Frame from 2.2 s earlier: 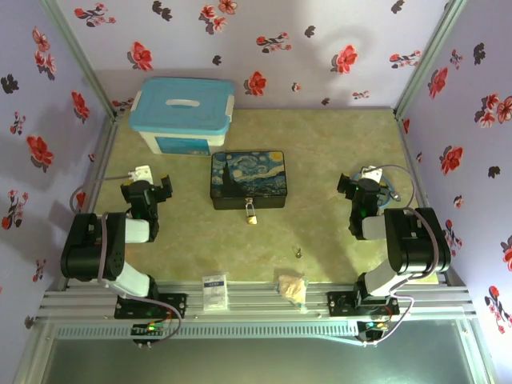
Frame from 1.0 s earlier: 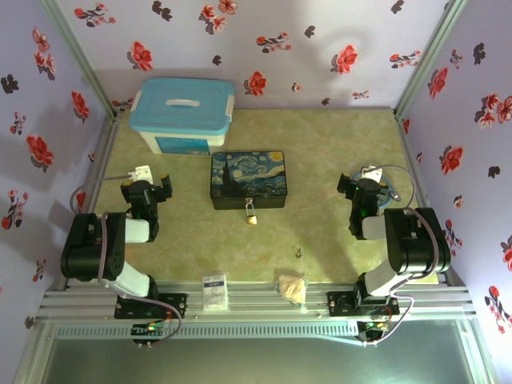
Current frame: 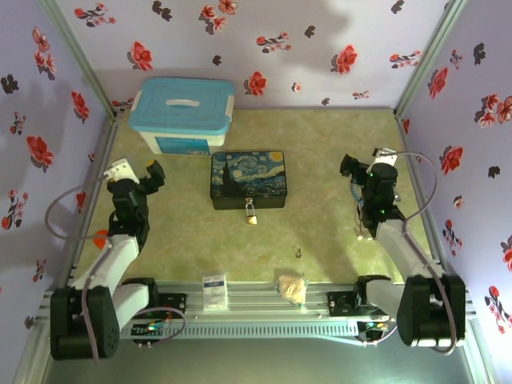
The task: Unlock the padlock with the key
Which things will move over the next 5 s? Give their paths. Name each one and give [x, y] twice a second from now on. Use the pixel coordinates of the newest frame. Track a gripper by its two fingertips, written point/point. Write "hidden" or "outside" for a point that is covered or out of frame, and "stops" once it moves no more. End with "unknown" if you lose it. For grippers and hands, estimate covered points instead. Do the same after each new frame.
robot's left gripper: [124, 173]/[151, 162] [175, 176]/[198, 170] [233, 201]/[255, 205] [247, 212]/[270, 215] [250, 211]/[273, 214] [250, 211]/[274, 213] [256, 214]/[279, 215] [256, 215]/[279, 216] [256, 214]/[280, 216] [243, 212]/[267, 212] [239, 212]/[263, 211]
robot's right gripper: [352, 156]/[380, 165] [327, 190]/[348, 197] [299, 230]/[314, 230] [294, 249]/[303, 248] [298, 253]/[304, 252] [301, 252]/[301, 252] [304, 253]/[304, 253] [302, 256]/[311, 256] [300, 260]/[311, 258] [298, 257]/[307, 256] [294, 248]/[308, 246]

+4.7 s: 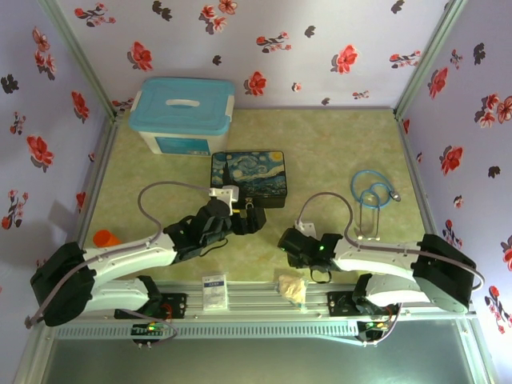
small metal key: hidden hidden hidden hidden hidden [288, 248] hidden hidden [282, 251] [282, 250] [270, 234]
robot's right gripper: [294, 254]/[305, 254] [293, 252]/[307, 249] [293, 258]/[306, 254] [290, 253]/[304, 251] [282, 234]/[296, 233] [279, 233]/[289, 231] [283, 242]/[292, 240] [284, 254]/[292, 252] [289, 252]/[290, 251] [284, 249]/[284, 249] [273, 234]/[273, 234]

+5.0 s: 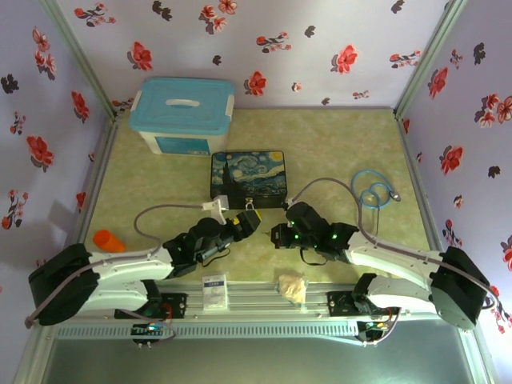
small metal key: [270, 234] [269, 224] [267, 221] [266, 210] [266, 204] [266, 204] [267, 205] [271, 205] [277, 206] [283, 209] [285, 211]
robot's left gripper: [247, 219]/[260, 214] [259, 218]/[266, 215] [266, 218]/[266, 218] [262, 200]/[262, 200] [264, 201]/[264, 201] [265, 200]/[265, 200] [266, 200]/[266, 200] [257, 193]/[266, 199] [244, 211]/[260, 212] [242, 221]/[253, 221] [246, 218]/[257, 217]
robot's right gripper: [273, 234]/[273, 234] [272, 222]/[272, 222] [270, 222]/[272, 223] [273, 205]/[282, 205] [271, 201]/[271, 198] [268, 206]/[268, 202] [269, 207]/[269, 207] [273, 209]/[273, 209] [285, 211]/[285, 211] [287, 214]/[287, 214] [289, 216]/[289, 216]

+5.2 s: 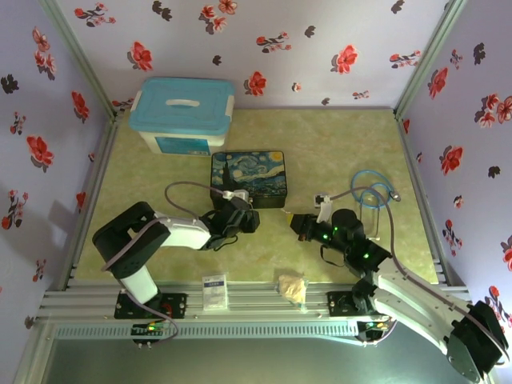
brass padlock: [251, 214] [252, 214] [251, 214] [253, 213] [252, 213] [252, 212] [252, 210] [253, 207] [253, 205] stops
small metal key: [286, 212] [286, 223] [277, 237] [265, 231] [260, 229] [261, 227] [262, 223] [262, 219] [262, 216] stops
robot's left gripper: [250, 217]/[257, 216] [255, 217]/[258, 217] [255, 219]/[257, 219] [256, 217]/[258, 216] [256, 217]/[258, 216] [255, 215]/[257, 214] [257, 211]/[258, 210] [257, 210]/[259, 209] [257, 208]/[259, 207] stops
robot's right gripper: [289, 216]/[289, 216] [290, 226]/[290, 226] [279, 239]/[279, 239] [267, 231]/[267, 231] [262, 231]/[262, 231] [264, 229]/[264, 229] [265, 225]/[265, 225] [266, 221]/[266, 221] [267, 218]/[267, 218] stops

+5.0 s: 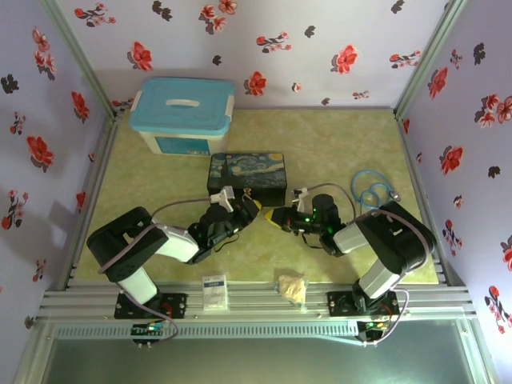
Starry Night tin box: [247, 180] [251, 182] [253, 181] [253, 181] [253, 181] [256, 183] [258, 185] stops
brass padlock: [254, 203] [258, 204] [260, 204] [260, 204] [260, 204] [262, 208] [262, 215] [260, 219] [258, 222] stops
small metal key: [263, 214] [266, 214] [268, 214] [268, 213] [268, 212] [270, 217] [270, 224] [267, 229] [264, 234] hidden hidden
robot's left gripper: [259, 206]/[261, 205] [264, 207]/[265, 206] [265, 208]/[266, 207] [265, 205]/[266, 204] [265, 205]/[267, 204] [269, 209]/[270, 208] [267, 220]/[269, 219] [265, 224]/[266, 223] stops
robot's right gripper: [267, 216]/[267, 216] [271, 217]/[271, 217] [271, 218]/[271, 218] [269, 213]/[269, 213] [271, 212]/[271, 212] [272, 214]/[275, 216] [280, 214]/[290, 215] [274, 229]/[284, 224] [265, 236]/[273, 229] [263, 234]/[267, 231] [264, 233]/[264, 233]

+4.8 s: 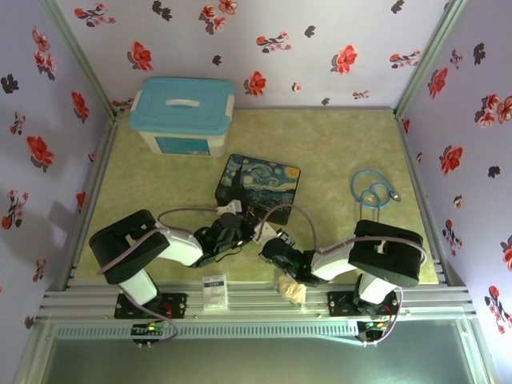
Starry Night tin box: [258, 189] [257, 189] [257, 190] [256, 191] [253, 191] stops
robot's left gripper: [262, 225]/[263, 224] [260, 226]/[262, 225] [261, 226]/[263, 225] [258, 228]/[260, 227] [253, 230]/[255, 229] [248, 230]/[251, 229] [244, 232]/[249, 231] [240, 234]/[245, 234] [237, 235]/[244, 235] [240, 234]/[247, 235] [244, 233]/[247, 233]
robot's right gripper: [264, 232]/[265, 232] [263, 234]/[263, 234] [264, 235]/[266, 234] [270, 233]/[276, 229] [272, 226]/[283, 223] [282, 225]/[293, 223] stops

